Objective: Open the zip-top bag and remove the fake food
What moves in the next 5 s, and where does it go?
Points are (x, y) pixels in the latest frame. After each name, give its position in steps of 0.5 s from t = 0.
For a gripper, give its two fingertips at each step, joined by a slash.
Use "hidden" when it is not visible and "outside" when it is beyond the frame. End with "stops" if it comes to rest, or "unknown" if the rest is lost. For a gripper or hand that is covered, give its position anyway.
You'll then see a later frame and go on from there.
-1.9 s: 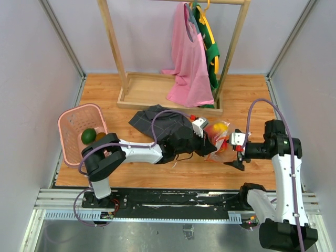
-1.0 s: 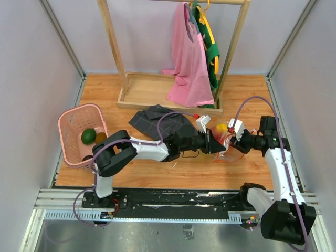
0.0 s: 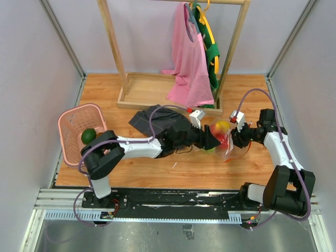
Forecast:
clear zip-top bag with orange seal: (226, 141) (224, 140) (223, 140) (224, 140) (224, 139) (221, 141) (220, 142) stops
red apple: (223, 141) (223, 141) (223, 140) (226, 139) (227, 138) (230, 140) (232, 143) (233, 146) (233, 147) stops
green apple: (209, 145) (209, 145) (212, 147) (214, 148) (214, 148) (211, 149) (207, 149) (205, 149) stops
red-yellow mango: (216, 130) (216, 129) (215, 130) (216, 131) (215, 132) (212, 134) (210, 135) stops
yellow fake fruit: (223, 127) (223, 127) (222, 127) (221, 127) (220, 127) (219, 128) (219, 130) stops
robot's left gripper: (212, 139)/(220, 143) (202, 137)/(213, 142) (204, 140)/(214, 145) (207, 141)/(215, 144) (208, 140)/(214, 143) (200, 143)/(208, 146) (191, 141)/(199, 144) (179, 138)/(189, 143) (174, 139)/(183, 144) (176, 141)/(184, 147) (182, 141)/(191, 151)
robot's right gripper: (229, 141)/(232, 137) (228, 141)/(231, 136) (226, 144)/(233, 134) (224, 145)/(231, 133) (224, 145)/(231, 134) (226, 147)/(232, 135) (230, 150)/(234, 138) (232, 153)/(235, 139) (233, 153)/(236, 140) (233, 153)/(236, 140) (234, 155)/(238, 142)

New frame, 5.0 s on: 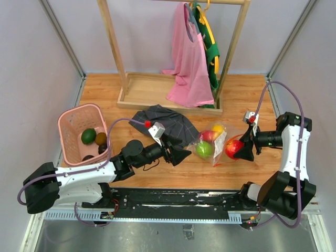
red apple: (235, 149) (233, 145) (231, 141) (225, 138) (222, 136) (222, 136) (217, 138) (204, 140) (182, 133) (156, 122) (133, 117)
robot's left gripper: (182, 141)/(191, 151) (194, 143)/(203, 160) (203, 138)/(215, 159) (209, 131)/(223, 151) (215, 129)/(230, 146) (216, 131)/(228, 145) (212, 134)/(225, 148) (200, 136)/(212, 150) (177, 133)/(190, 143) (147, 122)/(162, 126) (120, 114)/(135, 114)
robot's right gripper: (234, 155)/(238, 143) (235, 152)/(241, 140) (230, 147)/(236, 135) (224, 142)/(227, 131) (221, 141)/(224, 130) (221, 140)/(224, 130) (219, 143)/(223, 129) (219, 143)/(221, 128) (217, 136)/(221, 120) (216, 138)/(220, 123) (216, 139)/(221, 123)

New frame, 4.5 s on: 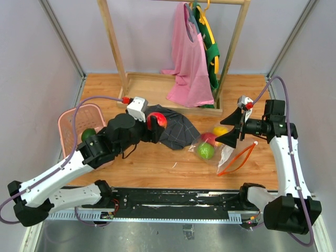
red apple: (156, 122) (133, 117) (109, 112) (93, 111) (88, 116) (95, 132) (90, 144) (85, 149) stops
robot's left gripper: (149, 122)/(164, 127) (121, 114)/(136, 115) (101, 114)/(116, 110) (87, 117)/(99, 109) (84, 124)/(95, 114) (80, 131)/(93, 116) (82, 127)/(96, 113) (104, 117)/(117, 110) (159, 129)/(171, 133) (197, 152)/(209, 163) (213, 160)/(225, 170)
robot's right gripper: (216, 138)/(220, 122) (216, 139)/(221, 123) (217, 139)/(222, 123) (217, 140)/(223, 124) (217, 140)/(223, 124) (217, 140)/(223, 124) (217, 140)/(223, 124) (217, 140)/(223, 124) (220, 141)/(225, 126) (227, 150)/(232, 131) (238, 166)/(241, 148)

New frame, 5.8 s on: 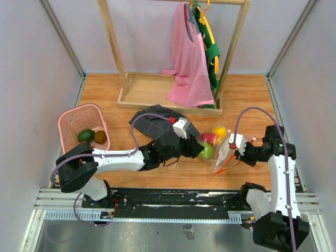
clear zip-top bag with orange seal: (222, 147) (221, 146) (220, 144) (220, 143) (218, 141) (217, 140) (216, 139) (217, 141) (218, 142) stops
green apple: (205, 151) (205, 150) (206, 149) (208, 149) (211, 149) (213, 148) (215, 146) (223, 147) (230, 146) (233, 145) (237, 143)
red-yellow mango: (209, 139) (208, 139) (208, 138) (208, 136) (206, 136) (205, 134) (204, 134) (204, 138) (205, 142) stops
yellow fake fruit: (219, 132) (218, 132) (217, 131) (216, 129) (214, 128) (214, 126) (213, 126) (213, 128) stops
robot's left gripper: (196, 144)/(204, 147) (192, 147)/(201, 150) (193, 149)/(199, 151) (196, 150)/(200, 151) (199, 149)/(203, 150) (201, 148)/(205, 150) (201, 149)/(205, 150) (195, 147)/(201, 150) (187, 148)/(193, 151) (191, 153)/(197, 157) (196, 155)/(202, 160)
robot's right gripper: (236, 158)/(237, 156) (230, 153)/(231, 150) (225, 153)/(225, 148) (220, 152)/(219, 144) (217, 156)/(214, 142) (216, 157)/(211, 141) (216, 155)/(213, 141) (220, 154)/(217, 140) (225, 155)/(224, 140) (226, 153)/(229, 140) (228, 148)/(235, 137)

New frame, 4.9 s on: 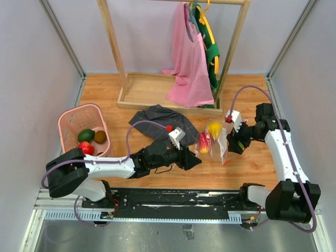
green apple: (236, 143) (239, 143) (240, 143) (231, 137) (222, 133) (216, 133) (213, 134) (212, 135) (212, 135) (206, 137) (193, 140)
robot's left gripper: (195, 155)/(201, 160) (193, 153)/(200, 160) (188, 147)/(197, 158) (181, 140)/(191, 154) (186, 138)/(197, 159) (195, 127)/(209, 147) (206, 126)/(219, 147) (209, 125)/(222, 142) (209, 125)/(222, 142) (205, 127)/(218, 143) (192, 129)/(204, 146)
robot's right gripper: (228, 149)/(234, 137) (232, 151)/(239, 139) (234, 150)/(241, 138) (224, 142)/(230, 132) (218, 134)/(219, 126) (212, 135)/(211, 129) (210, 135)/(208, 131) (208, 137)/(206, 133) (208, 137)/(206, 132) (208, 139)/(206, 133) (209, 144)/(207, 135)

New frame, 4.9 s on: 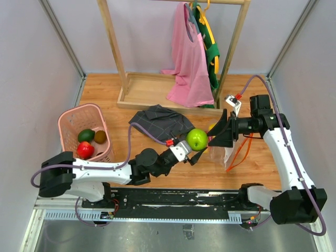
green apple: (197, 140) (180, 141) (164, 136) (151, 128) (139, 120) (118, 110) (99, 103) (90, 116) (89, 119) (91, 127) (93, 134)
robot's left gripper: (195, 129)/(207, 146) (178, 131)/(190, 148) (161, 128)/(174, 140) (152, 126)/(165, 135) (135, 117)/(151, 120) (112, 103)/(129, 101) (95, 107)/(110, 101) (87, 120)/(99, 109) (82, 124)/(93, 112) (82, 131)/(92, 118) (81, 135)/(91, 119)
robot's right gripper: (208, 143)/(207, 134) (214, 145)/(214, 134) (220, 143)/(223, 131) (222, 135)/(230, 122) (223, 124)/(233, 112) (222, 127)/(232, 115) stops

